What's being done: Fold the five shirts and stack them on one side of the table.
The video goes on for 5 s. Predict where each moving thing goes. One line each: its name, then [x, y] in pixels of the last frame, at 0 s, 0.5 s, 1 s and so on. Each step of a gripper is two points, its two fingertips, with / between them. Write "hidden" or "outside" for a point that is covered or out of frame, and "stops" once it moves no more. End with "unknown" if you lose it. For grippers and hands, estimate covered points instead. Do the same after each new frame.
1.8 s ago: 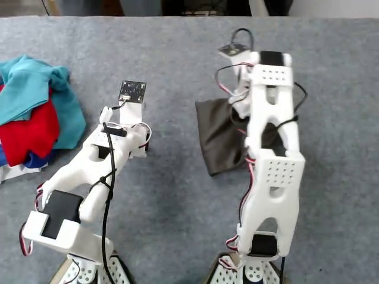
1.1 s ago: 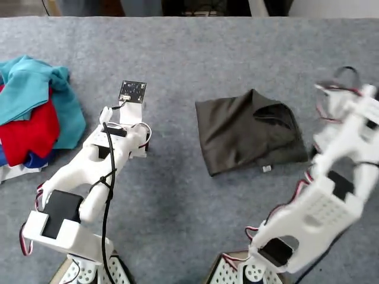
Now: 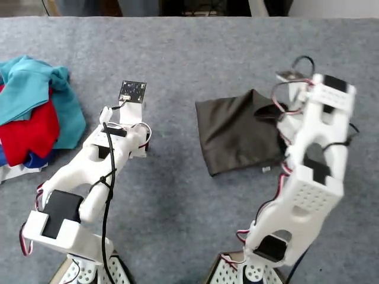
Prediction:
left gripper: [137, 148]/[143, 149] [137, 148]/[143, 149] [137, 148]/[143, 149] [138, 147]/[143, 147] [142, 137]/[149, 138] [188, 108]/[198, 111] [196, 116]/[204, 119] [197, 112]/[204, 115] [197, 107]/[203, 109] [186, 104]/[193, 105] [160, 104]/[170, 105]
right gripper: [281, 145]/[287, 147] [326, 166]/[331, 169] [267, 116]/[273, 118] [285, 104]/[291, 106] [318, 100]/[324, 103] [314, 141]/[322, 144] [303, 157]/[312, 160] [299, 148]/[308, 150] [302, 146]/[311, 148] [301, 146]/[311, 148] [294, 148]/[304, 151]

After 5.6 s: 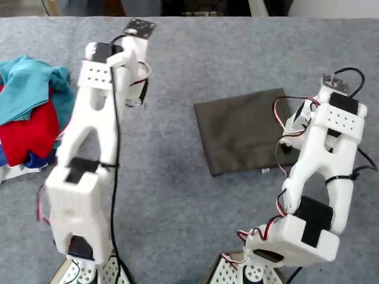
dark olive shirt: [249, 131] [249, 131] [249, 131] [249, 130] [250, 129] [261, 125] [274, 120] [307, 122] stops
left gripper: [129, 105]/[142, 105] [122, 138]/[131, 139] [115, 172]/[121, 172] [115, 172]/[121, 172] [115, 172]/[121, 172] [115, 172]/[121, 172] [115, 172]/[121, 172] [115, 172]/[121, 172] [99, 162]/[107, 162] [48, 116]/[63, 106] [26, 86]/[41, 74]
right gripper: [284, 150]/[296, 154] [281, 142]/[291, 154] [278, 134]/[287, 153] [277, 137]/[284, 149] [276, 140]/[281, 146] [286, 134]/[291, 139] [298, 127]/[304, 131] [330, 126]/[335, 131] [335, 115]/[340, 130] [323, 97]/[332, 111] [314, 91]/[326, 104]

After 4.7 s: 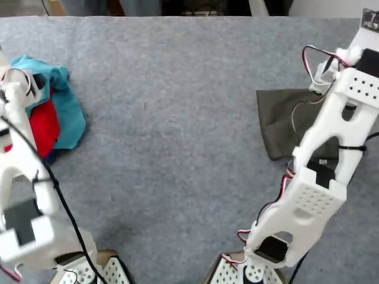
teal shirt: [41, 96] [44, 95] [44, 95] [45, 93] [51, 87] [189, 108] [219, 154] [216, 163] [213, 161] [212, 164] [202, 175]
red shirt: [25, 124] [27, 122] [27, 122] [31, 119] [35, 120] [48, 119] [52, 118] [50, 118] [49, 117] [18, 101] [19, 109]
left gripper: [27, 98]/[45, 83] [25, 78]/[39, 67] [25, 75]/[46, 61] [39, 79]/[45, 76] [76, 65]/[82, 64] [202, 76]/[210, 75] [201, 122]/[218, 125] [135, 124]/[149, 125] [62, 114]/[69, 111] [0, 96]/[5, 92] outside
right gripper: [318, 90]/[329, 104] [312, 92]/[324, 104] [312, 92]/[324, 104] [312, 92]/[324, 104] [312, 92]/[324, 104] [312, 92]/[324, 104] [306, 92]/[318, 103] [270, 113]/[285, 118] [228, 138]/[245, 137] [224, 143]/[232, 141] [192, 135]/[198, 133]

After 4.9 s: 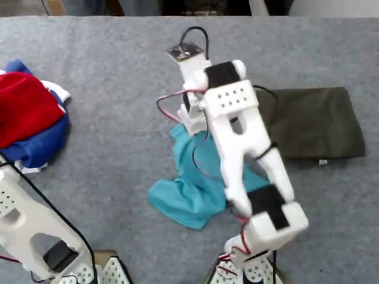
teal shirt: [205, 174] [190, 181] [189, 172] [188, 163] [164, 168] [139, 178] [167, 171] [167, 171] [167, 171] [144, 172] [121, 173]
right gripper: [197, 131]/[203, 130] [172, 148]/[179, 144] [170, 152]/[177, 148] [168, 156]/[174, 152] [162, 143]/[168, 140] [166, 124]/[172, 121] [227, 119]/[233, 118] [198, 130]/[208, 125] [138, 201]/[142, 191] [123, 176]/[128, 168] [108, 151]/[114, 146]

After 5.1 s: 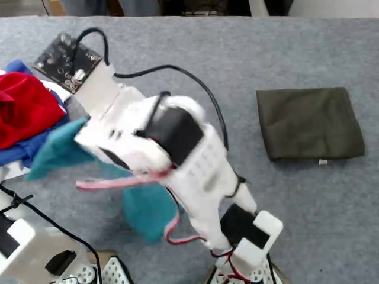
teal shirt: [116, 173] [139, 171] [162, 170] [182, 170] [185, 173] stops
left gripper: outside outside outside outside outside [6, 105]/[18, 91] [8, 105]/[21, 92] [12, 108]/[23, 96] stops
right gripper: [105, 146]/[111, 141] [161, 162]/[167, 159] [218, 177]/[223, 177] [262, 192]/[269, 193] [258, 184]/[269, 183] [247, 153]/[261, 150] [241, 140]/[256, 137] [243, 137]/[256, 134] [242, 140]/[256, 137] stops

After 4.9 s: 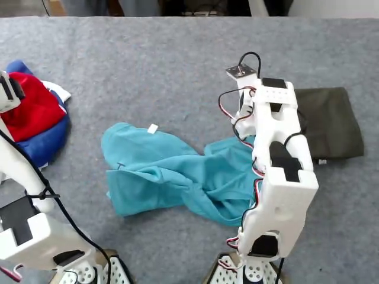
teal shirt: [185, 173] [185, 173] [185, 173] [188, 159] [212, 138] [210, 141] stops
left gripper: [12, 108]/[24, 96] [12, 108]/[24, 96] [12, 108]/[24, 96] [12, 106]/[23, 95] [78, 83]/[97, 72] [143, 83]/[162, 73] [147, 97]/[163, 88] [150, 107]/[165, 99] [153, 107]/[169, 99] [157, 107]/[173, 98] [159, 109]/[167, 105]
right gripper: [242, 140]/[256, 136] [244, 140]/[255, 137] [249, 140]/[255, 138] [256, 99]/[263, 98] [294, 69]/[301, 71] [288, 76]/[295, 78] stops

